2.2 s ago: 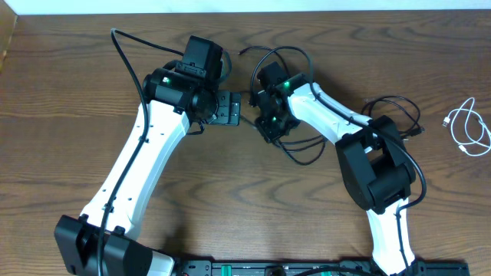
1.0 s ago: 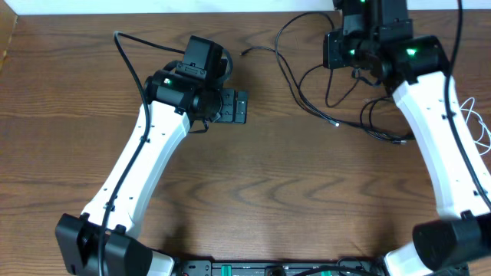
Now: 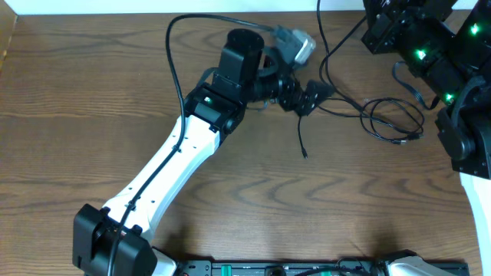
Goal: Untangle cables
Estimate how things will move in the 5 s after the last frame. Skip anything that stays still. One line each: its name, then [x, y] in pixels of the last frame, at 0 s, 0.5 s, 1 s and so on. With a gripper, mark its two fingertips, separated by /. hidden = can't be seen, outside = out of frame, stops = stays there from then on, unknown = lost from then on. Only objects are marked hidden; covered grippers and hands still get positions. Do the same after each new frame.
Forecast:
long black cable: [349, 96] [350, 96] [325, 103] [234, 118] [216, 130] [213, 130] [207, 126] [183, 116] [168, 130] stops
short black cable: [362, 109] [367, 117] [348, 118] [275, 105] [249, 106] [249, 106] [254, 102] [264, 92] [229, 106] stops
robot's left gripper: [310, 61]/[335, 88] [305, 29]/[338, 42] [297, 65]/[299, 65] [137, 60]/[140, 59] [139, 66]/[141, 65] [138, 66]/[141, 65] [132, 66]/[135, 65] [35, 71]/[37, 70] [49, 71]/[52, 69] stops
robot's right gripper: outside outside outside [339, 72]/[364, 74] [282, 122]/[304, 118] [277, 129]/[298, 122] [287, 132]/[288, 131] [368, 91]/[368, 91] [265, 113]/[286, 105] [194, 153]/[210, 144] [197, 136]/[212, 130]

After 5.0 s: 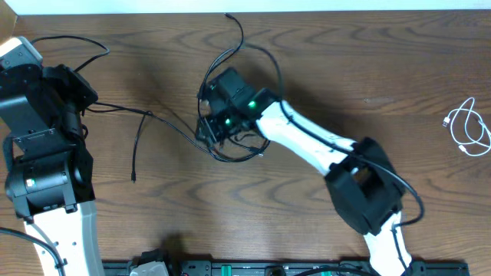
long black cable: [170, 130] [171, 129] [176, 128] [177, 128] [181, 126] [192, 124] [227, 127] [262, 129] [277, 140] [278, 157] [277, 160]
short black cable: [229, 106] [231, 105] [239, 102] [257, 101] [374, 98] [456, 106] [445, 112] [434, 119] [430, 121] stops
robot's left gripper: [53, 71]/[55, 70] [53, 71]/[56, 69] [54, 71]/[56, 70] [54, 71]/[56, 70] [109, 89]/[111, 88] [132, 88]/[134, 87] [260, 90]/[278, 95] [239, 94]/[271, 102] [215, 168]/[248, 181] [217, 143]/[251, 153] [171, 139]/[206, 130]
robot's right gripper: [197, 136]/[212, 130] [211, 150]/[211, 150] [216, 123]/[237, 117] [227, 138]/[227, 138] [355, 38]/[355, 38] outside [484, 100]/outside [366, 80]/[390, 83] [360, 83]/[388, 85] [343, 103]/[372, 106] [262, 162]/[287, 153]

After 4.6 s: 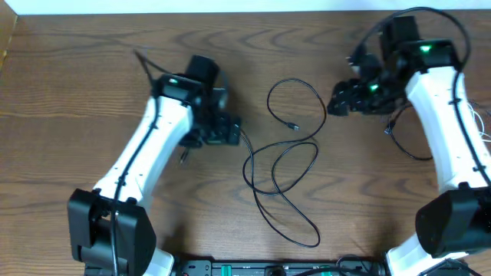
long black cable: [278, 160] [276, 160] [276, 158] [275, 156] [275, 154] [277, 156] [305, 131] [346, 111] [381, 108] [387, 106] [387, 106]
robot's left gripper: [204, 141]/[240, 143] [166, 139]/[202, 131] [155, 140]/[191, 129] stops
robot's right gripper: [329, 110]/[357, 110] [255, 168]/[281, 159] [235, 174]/[262, 165] [249, 186]/[277, 179] [237, 177]/[261, 169] [257, 184]/[258, 183] [257, 157]/[257, 157] [449, 66]/[449, 66] [444, 69]/[466, 77] [320, 92]/[344, 94] [289, 51]/[315, 46]

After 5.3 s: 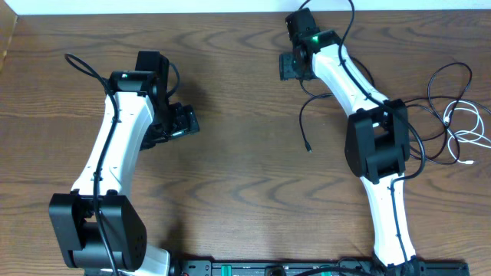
long black cable: [387, 106] [387, 106] [394, 107] [412, 112] [419, 118] [422, 121] [422, 122] [422, 123] [423, 122] [436, 123] [451, 126]
robot's right gripper: [285, 71]/[307, 70] [292, 76]/[305, 77] [342, 53]/[342, 53] outside [390, 64]/[417, 72] [306, 135]/[329, 131] [297, 158]/[318, 153] [309, 155]/[316, 153] [313, 154]/[313, 154] [396, 101]/[396, 101] outside

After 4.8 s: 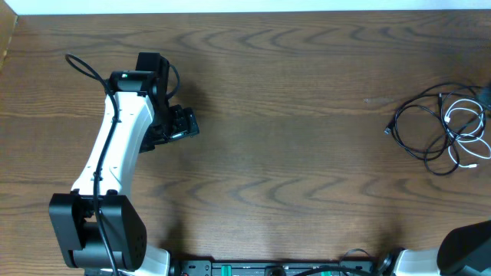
robot's left gripper: [154, 145]/[191, 134] [154, 146]/[191, 135] [192, 117]/[228, 117] [167, 147]/[206, 147] [164, 151]/[206, 150] [153, 162]/[196, 160] stops
robot's right gripper: outside [489, 101]/outside [390, 89]/[419, 94] [355, 121]/[382, 120] [361, 132]/[402, 129] [363, 141]/[406, 138] [369, 132]/[414, 128] [382, 143]/[435, 137] [369, 148]/[416, 142] [358, 157]/[401, 150] [358, 157]/[401, 150]

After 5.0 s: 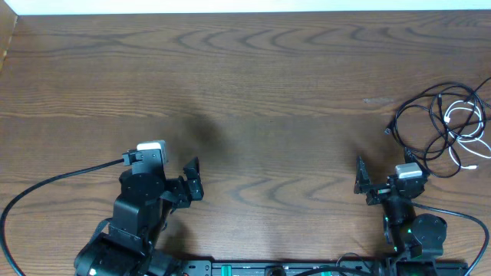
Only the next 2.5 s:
robot's left gripper: [154, 162]/[196, 160] [148, 162]/[189, 158] [144, 154]/[182, 152] stops

